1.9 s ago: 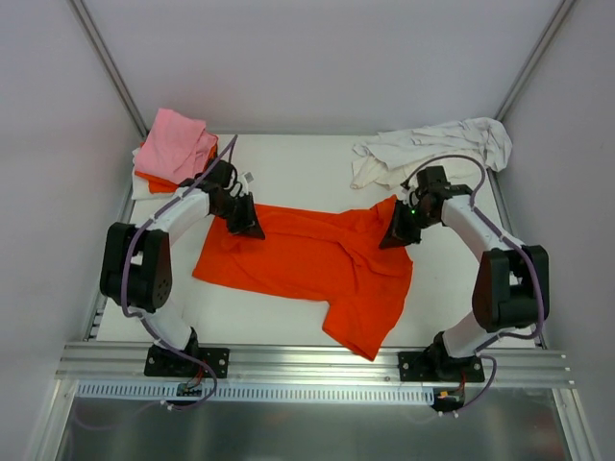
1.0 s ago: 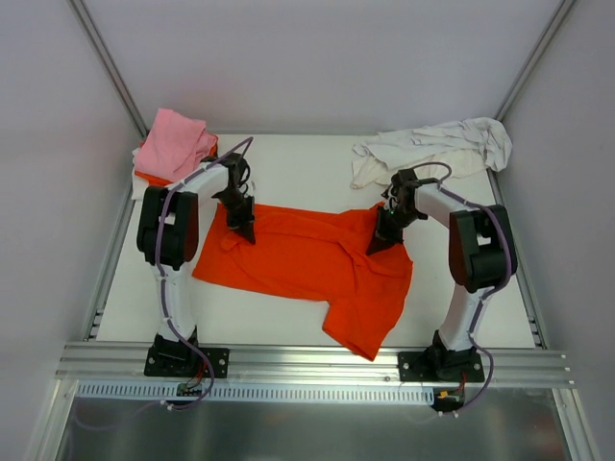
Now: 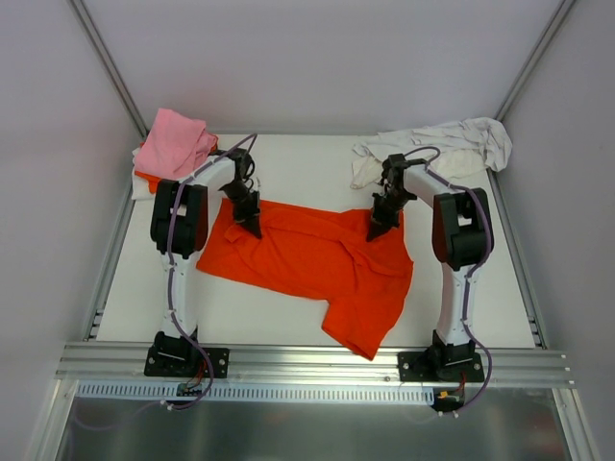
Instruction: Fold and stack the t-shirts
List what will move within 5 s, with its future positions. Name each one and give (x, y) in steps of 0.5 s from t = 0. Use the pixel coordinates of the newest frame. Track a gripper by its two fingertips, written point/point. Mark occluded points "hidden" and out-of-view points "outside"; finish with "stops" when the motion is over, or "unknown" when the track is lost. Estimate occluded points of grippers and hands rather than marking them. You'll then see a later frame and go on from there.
orange t-shirt: (322, 260) (323, 255) (327, 239) (328, 233) (329, 230) (329, 228) stops
robot's left gripper: (260, 237)/(261, 237) (262, 233)/(263, 233) (266, 224)/(266, 223) (270, 214)/(271, 214) (271, 208)/(272, 208) (237, 185)/(262, 182) (234, 246)/(259, 240) (242, 240)/(266, 234) (242, 236)/(267, 231) (242, 236)/(267, 231) (232, 239)/(257, 237)
robot's right gripper: (368, 240)/(368, 240) (370, 233)/(370, 233) (376, 211)/(376, 211) (378, 206)/(378, 206) (378, 197)/(379, 198) (387, 189)/(415, 202) (393, 293)/(422, 308) (387, 291)/(414, 307) (381, 287)/(399, 299) (386, 294)/(386, 294) (390, 287)/(390, 287)

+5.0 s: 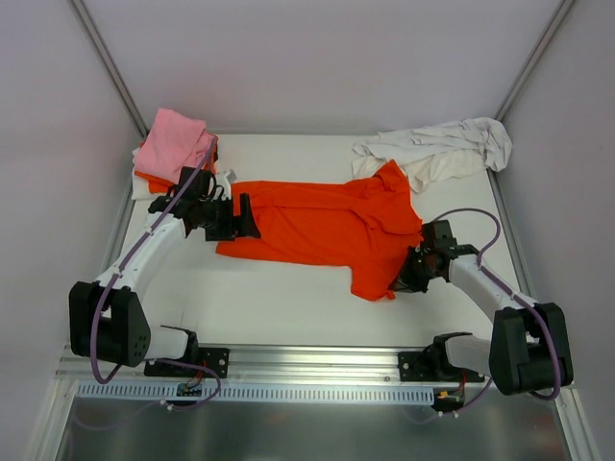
orange t-shirt: (330, 225) (330, 224) (330, 224) (331, 224) (332, 220) (333, 217) (334, 214) (333, 210) (331, 207) stops
robot's left gripper: (234, 238)/(259, 235) (205, 258)/(231, 255) (209, 253)/(234, 249) (229, 244)/(229, 244) (228, 236)/(229, 235) (228, 217)/(228, 217) (230, 216)/(231, 216) (234, 210)/(234, 210) (235, 212)/(236, 212) stops
robot's right gripper: (390, 288)/(390, 288) (392, 288)/(392, 288) (393, 280)/(393, 280) (394, 280)/(394, 280) (394, 268)/(394, 268) (395, 248)/(395, 248) (395, 228)/(395, 228) (398, 219)/(398, 219) (396, 205)/(396, 205) (395, 189)/(395, 189) (377, 181)/(399, 197)

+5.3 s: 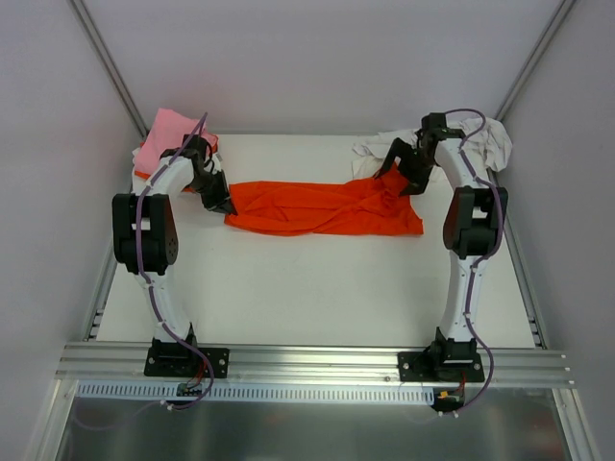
robot's left gripper: (235, 214)/(236, 214) (235, 216)/(236, 216) (229, 204)/(229, 204) (211, 213)/(232, 193) (217, 208)/(237, 187) (222, 217)/(243, 199) (231, 214)/(233, 212) (218, 222)/(237, 208) (225, 212)/(228, 210) (226, 208)/(227, 207) (227, 200)/(227, 199)
robot's right gripper: (377, 178)/(400, 194) (384, 169)/(408, 185) (385, 181)/(410, 196) (385, 183)/(410, 197) (385, 191)/(411, 205) (385, 194)/(411, 208) stops

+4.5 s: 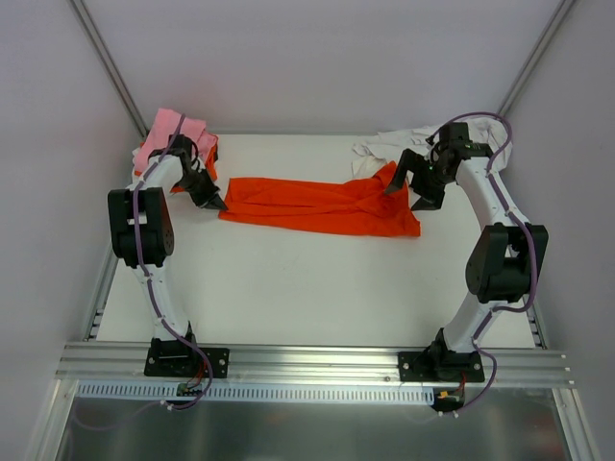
orange t-shirt: (327, 204) (327, 204) (327, 204) (327, 204) (327, 204) (327, 204) (326, 205) (326, 208) (325, 212) (323, 221) (316, 223)
robot's left gripper: (226, 209)/(226, 208) (227, 200)/(227, 199) (228, 200)/(228, 200) (215, 203)/(237, 184) (221, 195)/(243, 180) (239, 193)/(262, 181) (243, 191)/(265, 178) (247, 204)/(269, 190) (245, 214)/(268, 201) (243, 240)/(267, 226) (254, 259)/(279, 246)
robot's right gripper: (386, 194)/(411, 208) (386, 196)/(412, 210) (387, 197)/(413, 210) (386, 201)/(413, 215) (382, 235)/(407, 249) (383, 200)/(404, 213) (377, 181)/(399, 196) (362, 206)/(384, 222) (364, 209)/(387, 225) (365, 196)/(386, 212) (356, 182)/(374, 199)

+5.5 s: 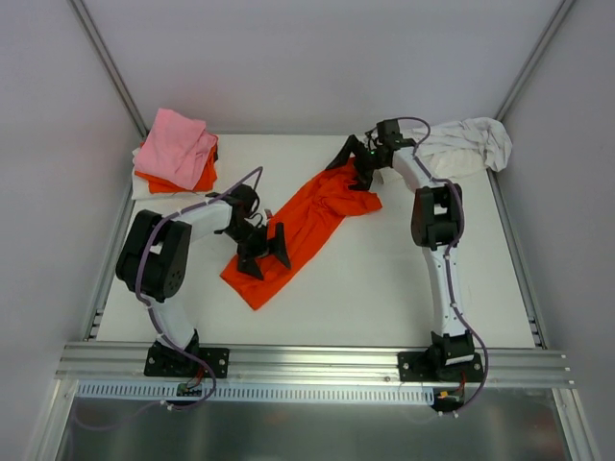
orange t-shirt: (302, 226) (298, 235) stops
robot's left gripper: (263, 278)/(290, 267) (290, 303)/(317, 296) (304, 269)/(328, 267) (300, 215)/(328, 217) (296, 196)/(322, 196) (304, 186)/(328, 188) (305, 188)/(327, 196) (311, 196)/(330, 205) (308, 192)/(319, 198) (316, 193)/(316, 193) (304, 186)/(305, 186)
robot's right gripper: (327, 171)/(342, 189) (310, 171)/(323, 190) (358, 140)/(371, 158) (377, 185)/(397, 201) (356, 236)/(380, 251) (355, 230)/(378, 245) stops

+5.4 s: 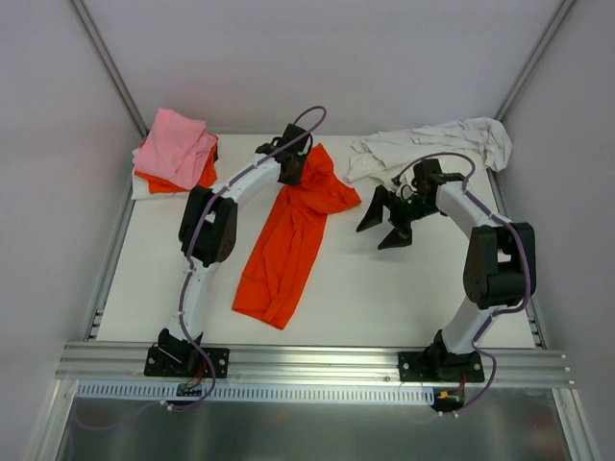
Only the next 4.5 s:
robot's left gripper: (289, 182)/(291, 183) (266, 192)/(295, 196) (273, 204)/(300, 205) (275, 208)/(301, 208) (276, 203)/(303, 204) (276, 205)/(302, 205) (275, 207)/(301, 207) (274, 208)/(301, 209) (272, 215)/(298, 215) (265, 224)/(293, 224)
robot's right gripper: (358, 230)/(379, 246) (357, 232)/(378, 248) (341, 190)/(346, 194) (338, 200)/(343, 204) (355, 205)/(366, 214) (355, 198)/(366, 207) (352, 195)/(360, 202) (355, 194)/(355, 194) (355, 158)/(355, 158) (347, 158)/(365, 173)

